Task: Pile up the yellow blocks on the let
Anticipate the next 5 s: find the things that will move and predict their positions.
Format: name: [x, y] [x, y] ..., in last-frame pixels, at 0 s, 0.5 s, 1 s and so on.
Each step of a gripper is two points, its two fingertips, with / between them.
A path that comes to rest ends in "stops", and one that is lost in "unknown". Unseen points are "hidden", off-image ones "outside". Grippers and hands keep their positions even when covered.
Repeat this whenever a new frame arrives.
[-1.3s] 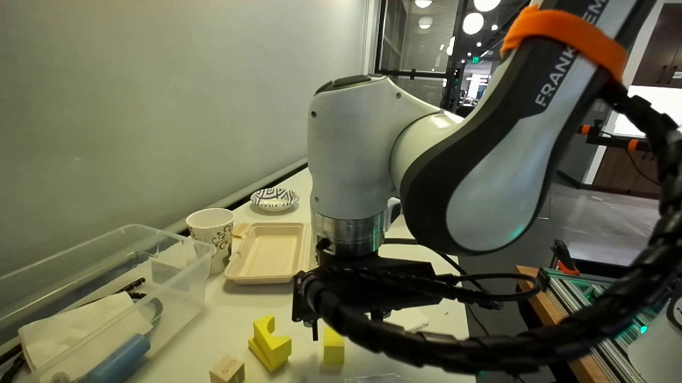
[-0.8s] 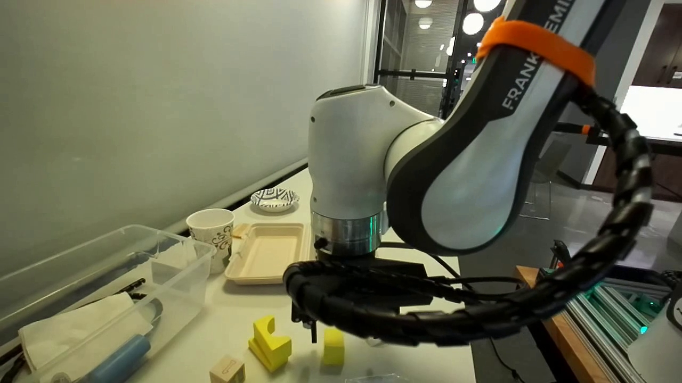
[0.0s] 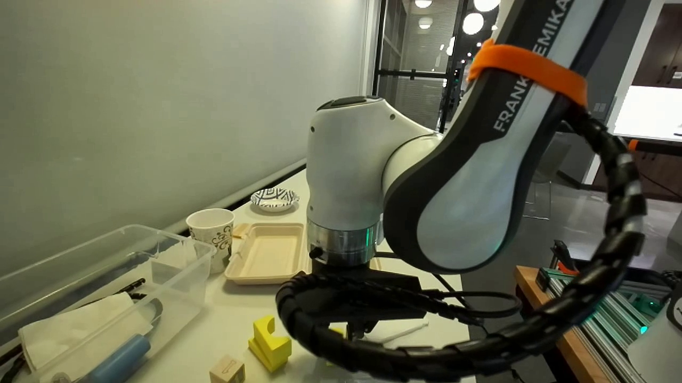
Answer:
yellow rectangular block: [334, 345] [331, 332] [320, 324] [308, 317] [297, 312] [289, 320] [283, 323] [282, 325] [282, 325] [281, 327] [277, 330]
gripper: [347, 347]/[326, 349] [341, 331]/[319, 339] [337, 309]/[315, 319] [319, 306]/[298, 317] [307, 306]/[287, 318] [298, 314]/[279, 326] [292, 317]/[273, 330] [290, 319]/[271, 331] [291, 319]/[272, 332] [291, 319]/[272, 332] [284, 322]/[266, 334]

